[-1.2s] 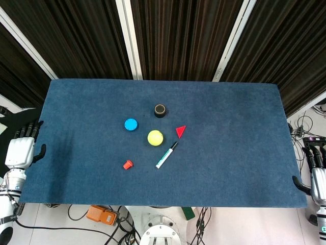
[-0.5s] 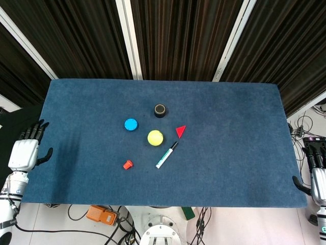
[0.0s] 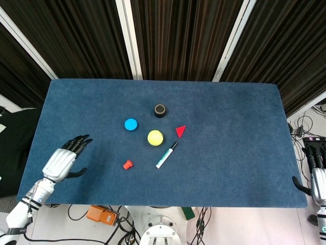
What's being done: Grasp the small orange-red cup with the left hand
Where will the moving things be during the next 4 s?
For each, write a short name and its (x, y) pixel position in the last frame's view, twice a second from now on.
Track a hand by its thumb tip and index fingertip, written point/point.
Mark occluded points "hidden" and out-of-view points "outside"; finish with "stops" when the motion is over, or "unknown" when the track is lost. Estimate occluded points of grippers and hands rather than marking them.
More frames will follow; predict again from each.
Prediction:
left robot hand: (86, 169)/(92, 140) (107, 180)/(120, 154) (120, 177)/(133, 156) (122, 174)/(132, 158) (123, 170)/(131, 159) (125, 169)/(131, 161) (126, 169)/(131, 161) (125, 168)/(131, 160) (123, 169)/(130, 160)

